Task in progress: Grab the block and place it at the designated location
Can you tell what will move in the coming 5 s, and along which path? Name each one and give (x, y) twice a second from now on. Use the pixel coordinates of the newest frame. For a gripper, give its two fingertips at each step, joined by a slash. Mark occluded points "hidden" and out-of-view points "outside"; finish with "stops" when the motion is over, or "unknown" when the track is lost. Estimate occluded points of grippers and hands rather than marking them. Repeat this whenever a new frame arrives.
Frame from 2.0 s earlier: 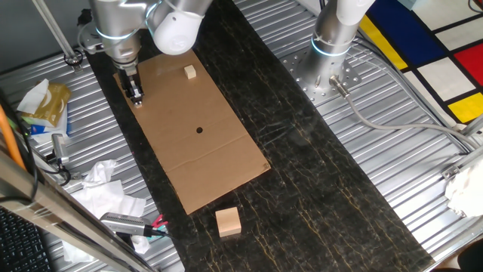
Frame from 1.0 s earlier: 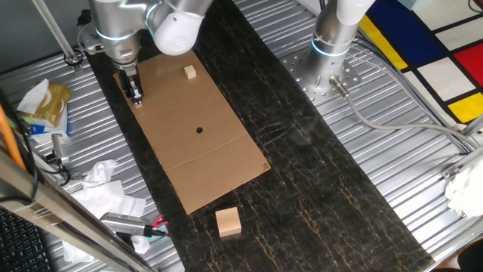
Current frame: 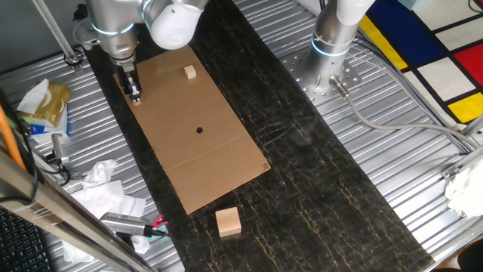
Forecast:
small wooden block: (137, 100) (139, 105) (140, 107) (142, 109) (145, 112) (149, 113) (150, 113) stops
gripper: (136, 103)/(134, 100) (138, 108)/(136, 104) (139, 109)/(138, 105) (141, 111)/(140, 107) (144, 113)/(143, 109) (147, 114)/(146, 110) (148, 115)/(147, 111) stops

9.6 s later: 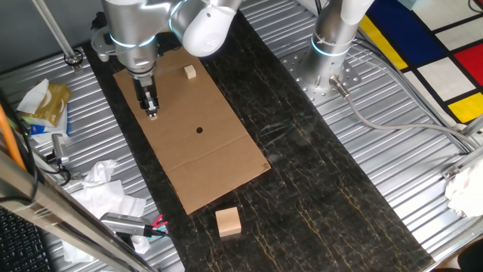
small wooden block: (153, 116) (154, 116) (154, 116) (156, 116) (161, 117) (166, 120) (170, 124) (172, 125) (173, 126) (175, 127) (178, 129)
gripper: (151, 117)/(150, 113) (152, 116)/(150, 112) (152, 116)/(151, 113) (154, 118)/(152, 114) (160, 119)/(158, 115) (165, 122)/(164, 118) (168, 126)/(167, 122) (170, 127)/(169, 123) (171, 127)/(170, 123) (172, 128)/(171, 124) (176, 130)/(175, 126)

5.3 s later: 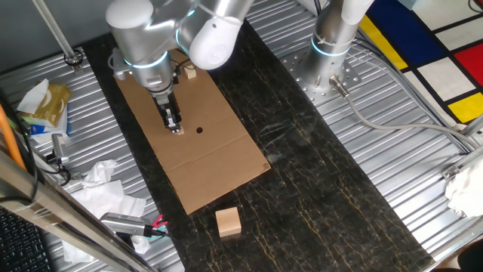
small wooden block: (180, 130) (181, 131) (182, 132) (185, 132) (189, 131) (192, 130) (195, 129) stops
gripper: (177, 132)/(177, 128) (179, 133)/(178, 129) (180, 133)/(180, 129) (182, 134)/(182, 130) (186, 133)/(185, 129) (189, 131)/(188, 127) (192, 131)/(191, 127) stops

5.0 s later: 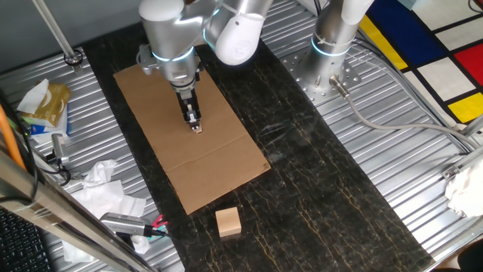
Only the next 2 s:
gripper: (196, 130)/(195, 126) (195, 130)/(194, 126) (187, 127)/(186, 122) (175, 125)/(175, 125) (170, 129)/(170, 129)

